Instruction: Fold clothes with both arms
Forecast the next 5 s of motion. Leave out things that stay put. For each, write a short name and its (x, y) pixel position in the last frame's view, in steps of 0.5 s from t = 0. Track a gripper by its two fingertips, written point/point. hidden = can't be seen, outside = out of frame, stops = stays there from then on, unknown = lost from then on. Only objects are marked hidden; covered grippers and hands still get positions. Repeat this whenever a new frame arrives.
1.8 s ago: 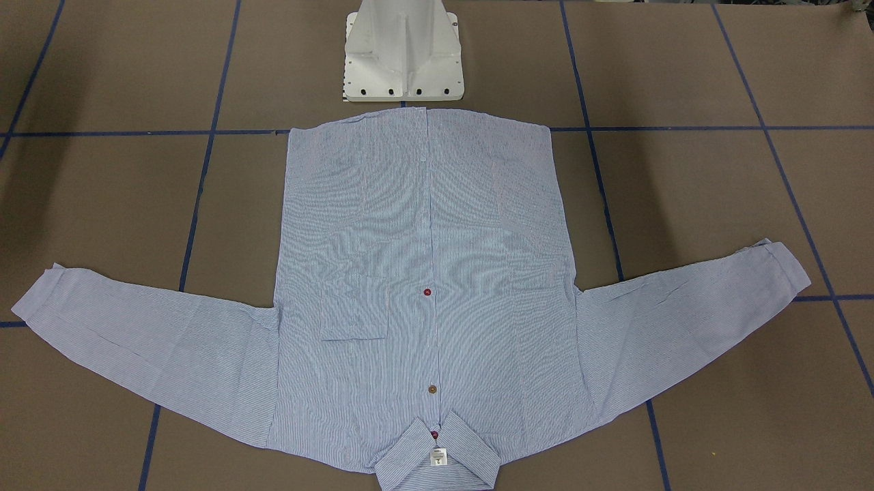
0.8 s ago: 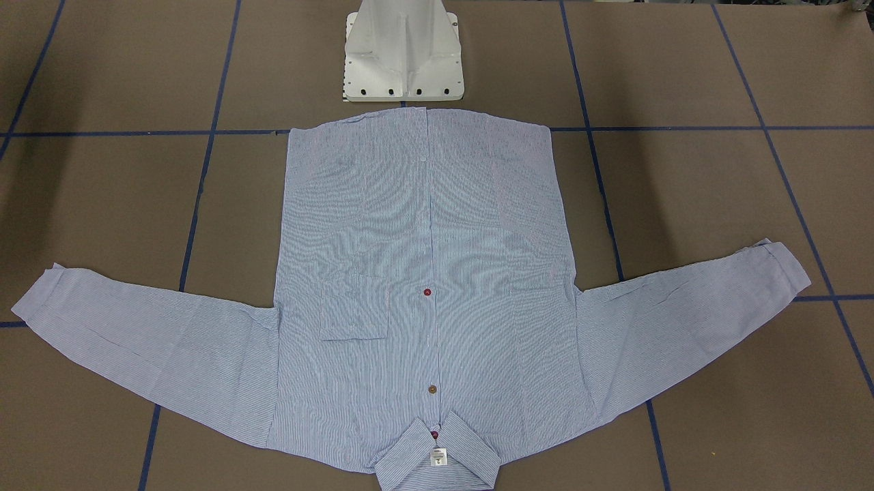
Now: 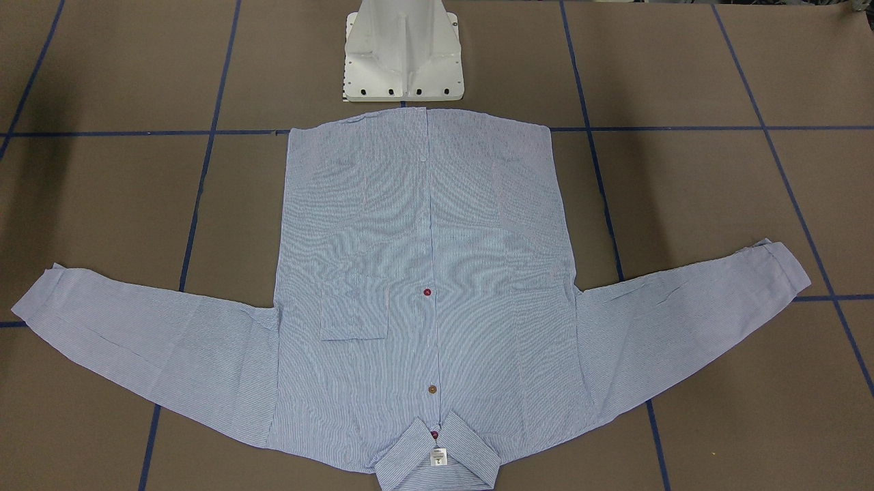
light blue striped shirt: (425, 308) (425, 308) (425, 308) (425, 308) (425, 308) (425, 308) (433, 308) (441, 308) (449, 307) (458, 306) (461, 305)
robot's right gripper: outside outside (50, 280)/(3, 283) (73, 282)/(28, 283) (70, 284)/(38, 285) (59, 286)/(58, 286) (73, 281)/(72, 281) (156, 300)/(154, 300) (309, 306)/(307, 306) (415, 308)/(414, 308) (470, 298)/(469, 299)

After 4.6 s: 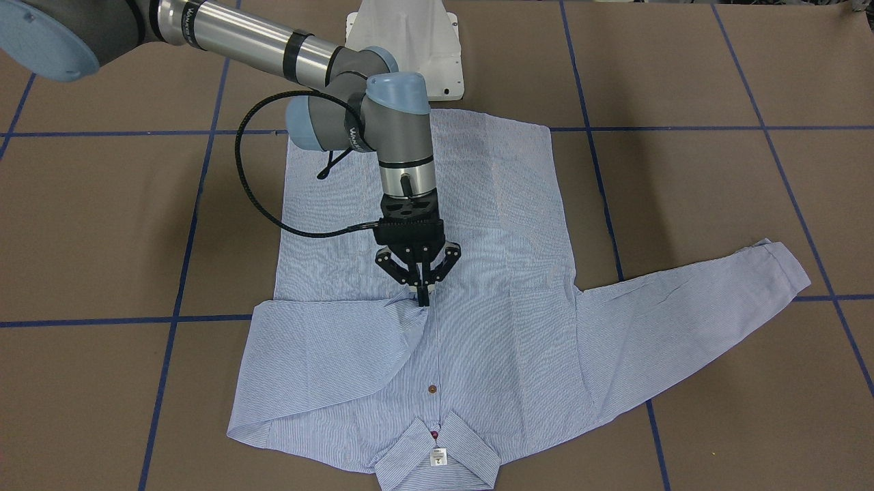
robot's left gripper: outside outside outside outside outside outside outside outside/(860, 216) (862, 247)/(813, 234) (818, 244)/(777, 233) (799, 249)/(762, 239)
robot's right gripper: (425, 306)/(423, 306) (476, 297)/(474, 298) (496, 291)/(493, 291) (527, 280)/(503, 280) (535, 282)/(480, 278) (436, 315)/(373, 309) (248, 286)/(178, 290) (48, 250)/outside outside outside outside

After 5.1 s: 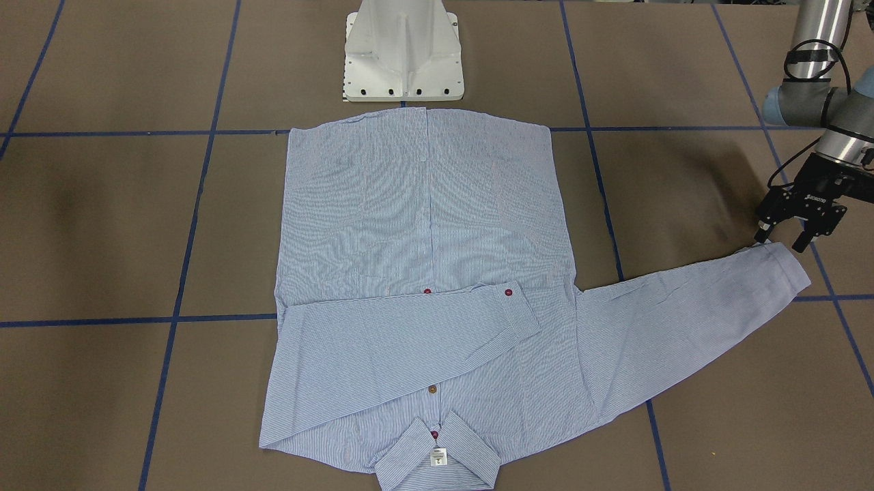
light blue striped shirt: (466, 303) (466, 302) (465, 301) (462, 302) (456, 302) (447, 300) (437, 299) stops
robot's left gripper: (795, 252)/(759, 243) (782, 261)/(758, 255) (765, 246)/(764, 246) (743, 250)/(742, 250) (691, 267)/(690, 267) (548, 271)/(547, 271) (442, 250)/(441, 249) (417, 252)/(416, 252) (382, 250)/(379, 248) (382, 246)/(338, 224) (430, 208)/(383, 183)
robot's right gripper: outside outside outside outside outside outside outside outside outside outside (21, 196)/outside

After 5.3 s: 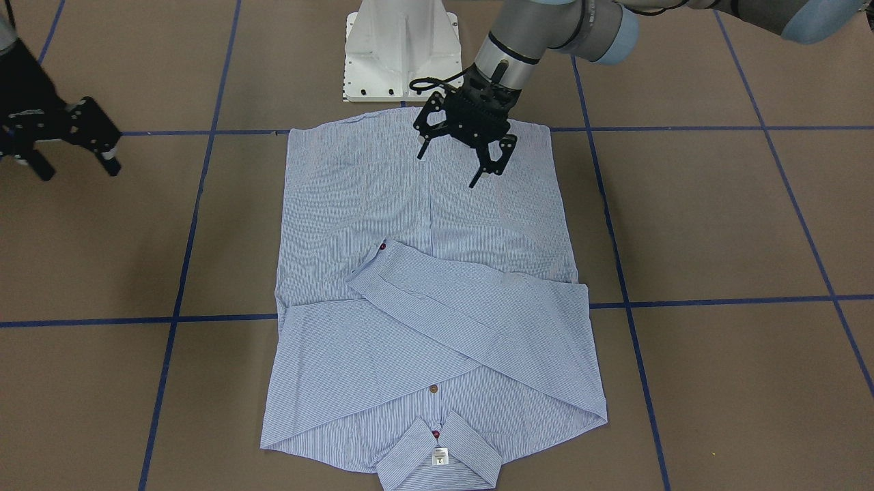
robot's left gripper: (471, 185)/(425, 159) (569, 153)/(522, 132) (590, 132)/(548, 122) (564, 128)/(529, 124) (550, 133)/(528, 131) (554, 134)/(534, 133) (547, 134)/(533, 133) (545, 134)/(538, 134) (541, 134)/(540, 134) stops
robot's right gripper: (116, 174)/(54, 178) (241, 138)/(191, 137) (259, 126)/(212, 125) (260, 127)/(212, 125) (259, 127)/(212, 126) (260, 127)/(212, 126) (258, 127)/(211, 126) (256, 128)/(209, 126) (255, 129)/(208, 127) (275, 117)/(232, 115) (288, 118)/(255, 115)

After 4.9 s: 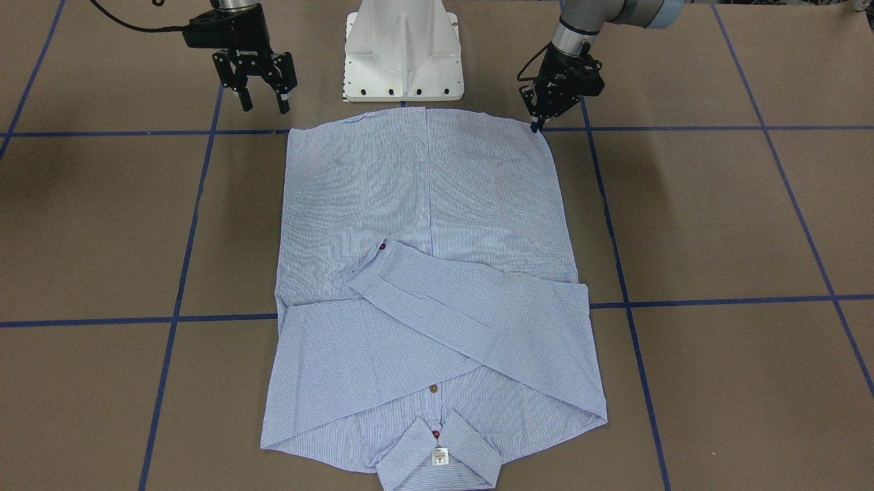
light blue striped shirt: (430, 297) (430, 297) (430, 297) (430, 297) (430, 297) (430, 297) (429, 292) (421, 263) (418, 251) stops
robot's left gripper: (534, 133)/(534, 133) (539, 136)/(538, 136) (538, 136)/(538, 136) (537, 135)/(537, 135) (537, 134)/(536, 134) (536, 134)/(536, 134) (530, 125)/(530, 125) (519, 53)/(518, 52) (534, 7)/(533, 6) (534, 112)/(534, 112) (555, 182)/(554, 182)
robot's right gripper: (286, 113)/(249, 111) (303, 127)/(277, 125) (308, 133)/(283, 130) (305, 137)/(282, 134) (305, 139)/(283, 136) (308, 140)/(301, 139) (304, 137)/(303, 137) (272, 84)/(271, 84) (249, 28)/(249, 28) (280, 91)/(279, 91) (273, 170)/(272, 170)

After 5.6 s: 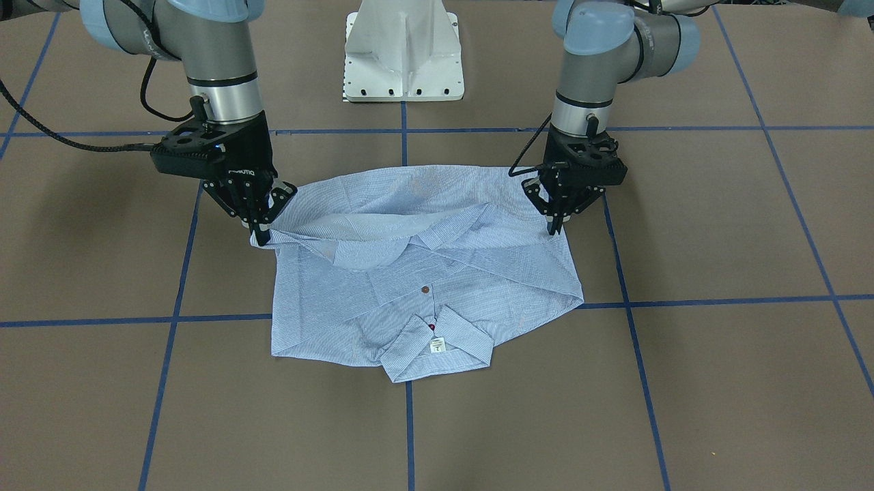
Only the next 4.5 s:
light blue striped shirt: (421, 265) (420, 269) (419, 272) (419, 274) (420, 275) (421, 277) (421, 282) (422, 287) stops
robot's left gripper: (554, 235)/(554, 235) (565, 271)/(564, 271) (566, 276)/(565, 276) (581, 279)/(580, 279) (593, 283)/(592, 282) (598, 287)/(596, 287) (618, 296)/(582, 286) (633, 269)/(582, 253) (591, 202)/(548, 191) (569, 190)/(531, 182)
robot's right gripper: (263, 244)/(263, 244) (260, 291)/(259, 291) (259, 303)/(258, 303) (274, 315)/(273, 315) (267, 325)/(266, 325) (272, 346)/(271, 346) (287, 342)/(272, 341) (267, 338)/(214, 336) (223, 334)/(168, 334) (220, 334)/(164, 335)

